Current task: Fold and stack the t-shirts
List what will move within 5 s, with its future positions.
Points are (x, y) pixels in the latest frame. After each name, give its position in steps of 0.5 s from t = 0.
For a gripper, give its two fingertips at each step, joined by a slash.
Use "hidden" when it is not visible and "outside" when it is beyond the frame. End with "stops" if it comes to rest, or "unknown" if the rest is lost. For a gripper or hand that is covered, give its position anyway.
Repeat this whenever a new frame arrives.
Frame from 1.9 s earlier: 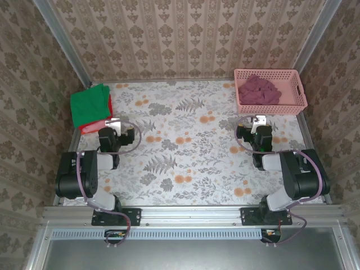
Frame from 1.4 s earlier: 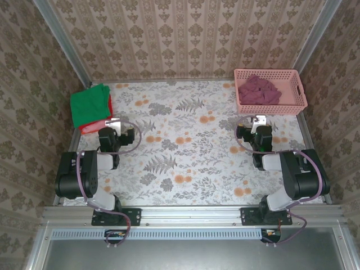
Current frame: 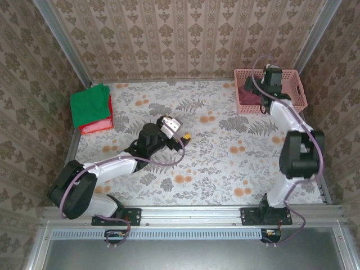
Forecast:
maroon t-shirt with star print: (259, 92) (259, 92) (258, 89) (233, 81) (217, 102) (214, 117) (215, 117) (213, 116) (200, 116) (184, 122) (168, 85)
robot's left gripper: (173, 119)/(188, 134) (179, 124)/(193, 138) (178, 123)/(193, 137) (172, 120)/(188, 132) (156, 121)/(174, 130) (169, 131)/(187, 131) (175, 134)/(187, 132) (177, 129)/(177, 129) (154, 104)/(154, 104) (135, 101)/(136, 101) (122, 65)/(122, 65)
robot's right gripper: (251, 82)/(270, 87) (250, 93)/(260, 97) (262, 79)/(262, 79) (241, 51)/(242, 51) (200, 84)/(208, 83) (217, 113)/(233, 116) (229, 123)/(242, 128) (232, 116)/(232, 116) (228, 91)/(228, 91) (214, 90)/(214, 90) (198, 53)/(198, 53)

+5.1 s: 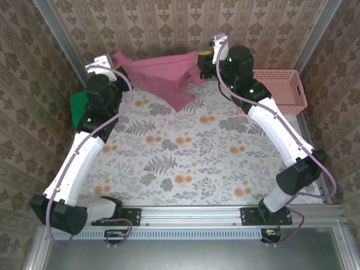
maroon t-shirt with star print: (164, 76) (168, 113) (172, 124) (172, 124) (171, 124) (170, 124) (171, 125) (175, 128) stops
robot's left gripper: (120, 67)/(120, 67) (133, 139)/(133, 139) (129, 144)/(130, 143) (128, 145)/(128, 145) (126, 145)/(127, 145) (125, 147)/(125, 147) stops
robot's right gripper: (199, 55)/(199, 55) (201, 114)/(216, 114) (211, 127)/(221, 130) (201, 114)/(208, 116) (211, 119)/(211, 119) (195, 115)/(207, 115) (199, 117)/(199, 117) (210, 120)/(210, 120) (205, 117)/(215, 117) (223, 138)/(231, 140) (225, 138)/(225, 138)

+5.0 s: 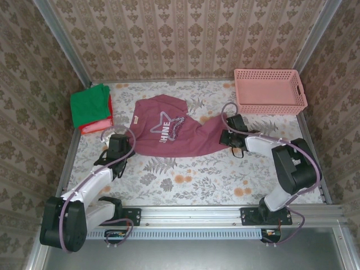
maroon t-shirt with star print: (176, 129) (174, 130) (174, 131) (173, 133) (174, 134) (174, 134) (174, 134) (178, 131) (183, 126) (188, 121) (186, 128)
robot's left gripper: (124, 148)/(124, 148) (122, 148)/(122, 148) (109, 160)/(126, 149) (106, 164)/(122, 152) (110, 169)/(124, 156) (114, 171)/(124, 161) (119, 171)/(125, 163) (121, 166)/(122, 166) (100, 119)/(101, 119) (100, 122)/(100, 121) (114, 134)/(114, 134)
robot's right gripper: (225, 138)/(225, 138) (228, 125)/(236, 127) (220, 145)/(227, 146) (232, 138)/(232, 138) (239, 137)/(239, 137) (237, 139)/(238, 139) (237, 139)/(238, 139) (238, 135)/(238, 135) (244, 89)/(244, 89) (249, 102)/(249, 102) (227, 113)/(228, 113)

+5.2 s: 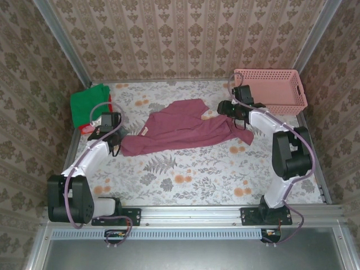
maroon t-shirt with star print: (184, 130) (184, 130) (184, 130) (184, 130) (184, 127) (182, 121) (180, 114) (178, 108) (175, 101) (167, 63) (179, 111)
robot's left gripper: (117, 134)/(117, 134) (121, 134)/(121, 134) (122, 136)/(122, 136) (122, 136)/(122, 136) (122, 135)/(122, 135) (120, 132)/(120, 132) (109, 112)/(109, 112) (102, 119)/(102, 119) (108, 81)/(108, 81) (78, 31)/(78, 31) (122, 136)/(122, 136)
robot's right gripper: (221, 109)/(231, 111) (223, 128)/(231, 130) (221, 127)/(229, 128) (224, 129)/(232, 130) (228, 124)/(228, 124) (230, 123)/(230, 123) (242, 96)/(242, 96) (258, 105)/(258, 105) (229, 74)/(229, 74) (238, 38)/(238, 38) (235, 132)/(235, 133)

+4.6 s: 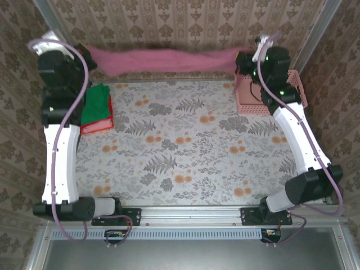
maroon t-shirt with star print: (169, 61) (181, 123) (183, 131) (184, 137) (184, 136) (181, 136) (172, 134) (172, 134) (164, 142) (159, 146) (159, 146)
robot's left gripper: (82, 46)/(82, 46) (123, 143)/(123, 143) (118, 149)/(118, 149) (107, 154)/(122, 142) (145, 123)/(162, 116) (145, 124)/(159, 115) (133, 128)/(146, 118) (147, 130)/(164, 122) (136, 151)/(151, 142) (130, 157)/(145, 146) (129, 157)/(145, 146)
robot's right gripper: (239, 53)/(239, 53) (236, 139)/(236, 139) (243, 147)/(243, 147) (242, 147)/(256, 154) (228, 134)/(241, 139) (224, 126)/(236, 132) (213, 117)/(226, 121) (218, 123)/(232, 127) (210, 138)/(223, 141) (225, 125)/(233, 128) (227, 126)/(227, 126)

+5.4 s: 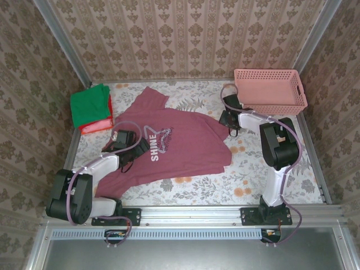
maroon t-shirt with star print: (159, 146) (159, 146) (159, 145) (159, 145) (160, 143) (161, 140) (162, 136) (163, 136) (163, 136) (165, 138) (168, 140)
robot's left gripper: (129, 156)/(144, 146) (129, 156)/(144, 146) (129, 156)/(144, 146) (129, 157)/(144, 146) (122, 153)/(138, 142) (128, 148)/(143, 137) (129, 148)/(144, 138) (127, 150)/(142, 139) stops
robot's right gripper: (224, 120)/(232, 123) (223, 126)/(228, 127) (224, 115)/(224, 115) (220, 105)/(232, 107) (213, 131)/(225, 133) (211, 119)/(221, 122) (217, 120)/(229, 123) (224, 152)/(230, 154) (223, 155)/(223, 155) (235, 164)/(235, 164) (235, 172)/(246, 178)

